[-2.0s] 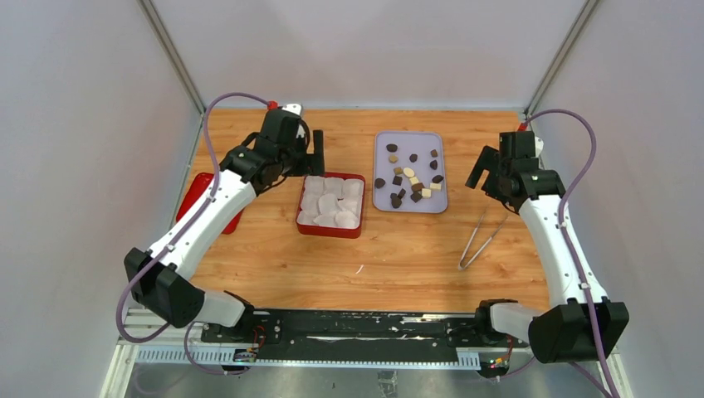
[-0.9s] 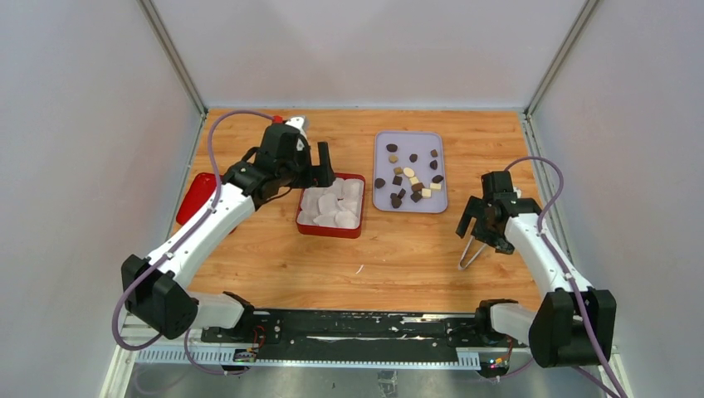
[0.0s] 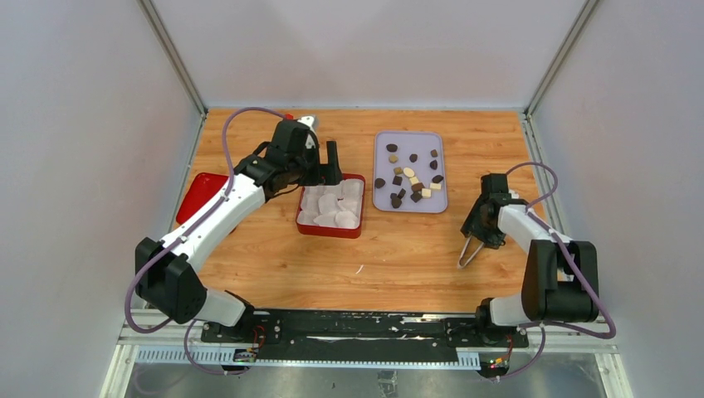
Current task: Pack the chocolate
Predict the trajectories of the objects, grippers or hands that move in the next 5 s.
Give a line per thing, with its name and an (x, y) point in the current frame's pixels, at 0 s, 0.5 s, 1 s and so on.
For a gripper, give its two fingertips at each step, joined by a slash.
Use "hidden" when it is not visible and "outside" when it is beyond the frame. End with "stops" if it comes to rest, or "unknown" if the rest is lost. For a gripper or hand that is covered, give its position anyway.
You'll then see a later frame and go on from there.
metal tongs: (479, 236) (472, 231) (472, 231) (471, 230) (469, 227) (449, 215) (437, 217) (434, 212) (431, 209) (429, 206) (426, 191)
dark chocolate piece: (416, 197) (416, 197) (416, 197) (416, 197) (416, 197) (416, 197) (416, 197) (416, 197) (415, 196) (415, 194) (411, 177)
robot's right gripper: (468, 235)/(485, 244) (463, 227)/(481, 235) (461, 226)/(483, 236) (459, 229)/(478, 237) (469, 222)/(474, 224) (442, 216)/(450, 216) (433, 226)/(446, 225) (430, 221)/(443, 219) (424, 213)/(437, 211) (425, 212)/(435, 210) (426, 201)/(436, 199)

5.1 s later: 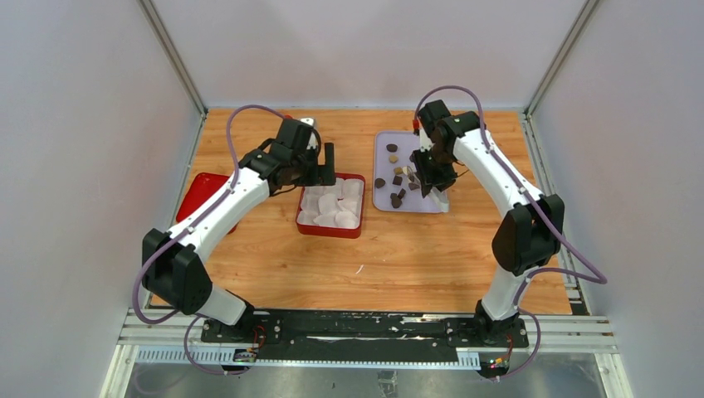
metal tongs: (426, 189) (392, 175) (350, 186) (348, 187) (345, 188) (340, 195) (338, 197) (337, 197) (363, 188) (424, 196) (413, 200)
dark chocolate piece: (410, 175) (374, 158) (331, 171) (328, 173) (324, 174) (322, 183) (320, 187) stops
robot's left gripper: (303, 178)/(334, 178) (268, 187)/(298, 178) (279, 214)/(307, 204) (297, 214)/(320, 204) (296, 213)/(319, 203) (278, 195)/(303, 184) (277, 196)/(302, 185) (280, 196)/(304, 183) stops
robot's right gripper: (424, 196)/(435, 193) (388, 177)/(398, 173) (346, 195)/(355, 191) (345, 194)/(355, 190) (343, 194)/(352, 190) (340, 205)/(349, 201) (335, 204)/(344, 200) (334, 205)/(345, 200) (354, 188)/(363, 184) (420, 209)/(430, 209) (408, 205)/(419, 206)

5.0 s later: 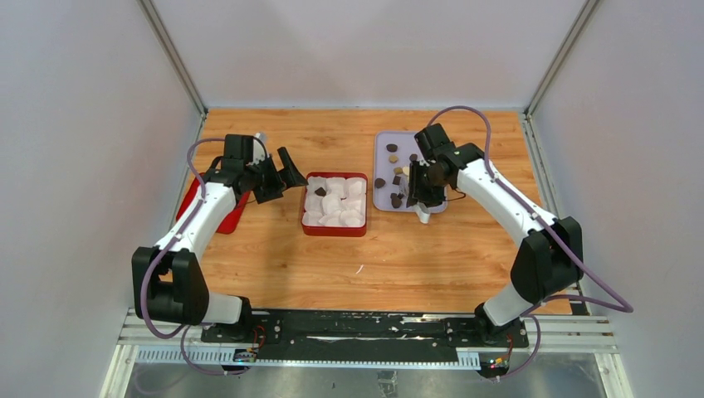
metal tongs: (414, 200) (411, 201) (411, 202) (413, 201) (387, 188) (357, 191) (353, 192) (353, 192) (376, 199) (402, 206) (408, 211)
dark oblong chocolate: (401, 194) (401, 194) (401, 194) (404, 191) (375, 174) (344, 181) (340, 184) stops
robot's right gripper: (409, 205)/(420, 206) (404, 207)/(416, 208) (407, 208)/(417, 209) (410, 206)/(419, 207) (392, 192)/(401, 191) (352, 197)/(361, 195) (351, 199)/(359, 197) (350, 199)/(359, 197) (390, 180)/(398, 179) (413, 208)/(424, 208) (403, 217)/(417, 216)

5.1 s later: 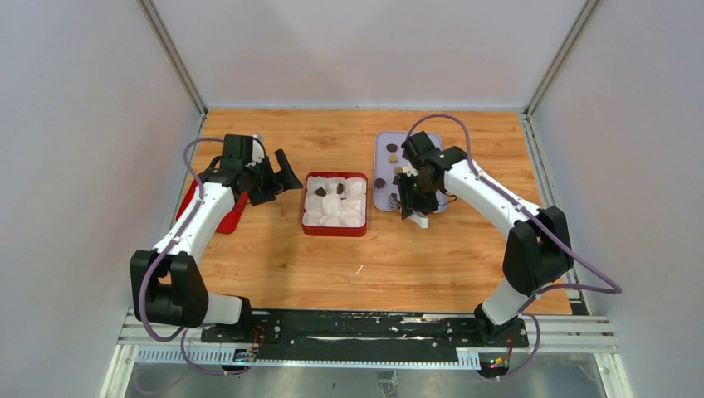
metal tongs: (408, 211) (397, 203) (379, 193) (372, 190) (372, 190) (374, 187) (380, 179) (417, 185) (435, 189) (431, 197) (432, 192)
dark rounded chocolate: (395, 204) (382, 196) (363, 187) stops
robot's right gripper: (404, 217)/(416, 216) (404, 208)/(415, 207) (374, 185)/(385, 183) (370, 196)/(380, 193) (369, 196)/(380, 194) (369, 197)/(381, 193) (371, 191)/(378, 189) (420, 197)/(430, 197) (429, 205)/(441, 205) (428, 207)/(442, 206) (428, 201)/(440, 200)

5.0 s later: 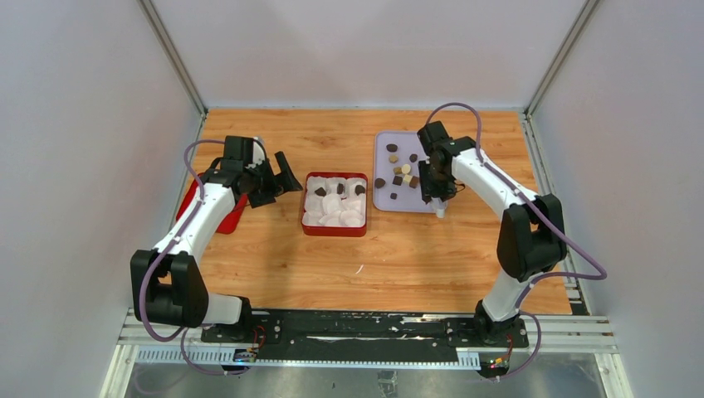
metal tongs: (432, 192) (420, 180) (347, 201) (336, 202) (335, 204) (334, 204) (334, 204) (381, 186) (428, 185) (422, 190) (421, 190)
white square chocolate: hidden (407, 167) (326, 192) (316, 198) (315, 200) stops
robot's left gripper: (275, 199)/(301, 187) (267, 186)/(294, 175) (260, 190)/(287, 177) (249, 199)/(276, 184) stops
robot's right gripper: (429, 201)/(441, 200) (417, 188)/(429, 187) (346, 208)/(356, 202) (335, 212)/(345, 206) (332, 213)/(342, 207) (332, 213)/(342, 207) (331, 213)/(342, 206) (362, 194)/(372, 189) (424, 199)/(435, 198) (416, 200)/(429, 199) (421, 197)/(424, 197)

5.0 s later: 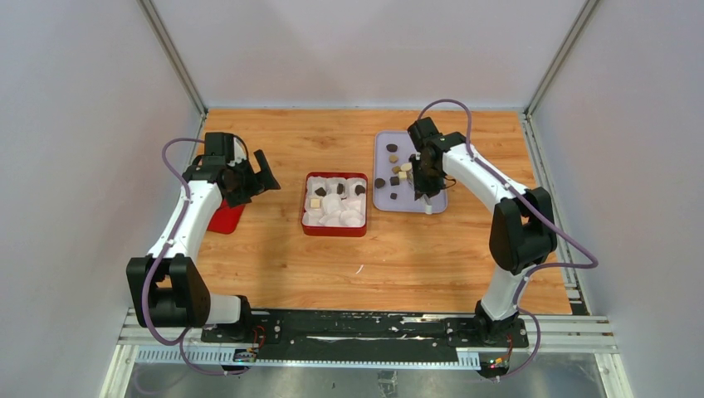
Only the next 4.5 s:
metal tongs: (421, 190) (413, 189) (360, 202) (358, 210) (356, 210) (368, 191) (426, 185) (443, 185) (441, 186) (440, 190)
brown square chocolate: (412, 180) (401, 177) (337, 189) (337, 200) (335, 205) stops
robot's right gripper: (421, 198)/(424, 197) (418, 192)/(425, 192) (361, 208)/(367, 205) (358, 218)/(365, 215) (354, 218)/(364, 213) (361, 201)/(369, 197) (436, 194)/(445, 194) (440, 200)/(451, 199) (439, 197)/(452, 196) (436, 200)/(446, 199)

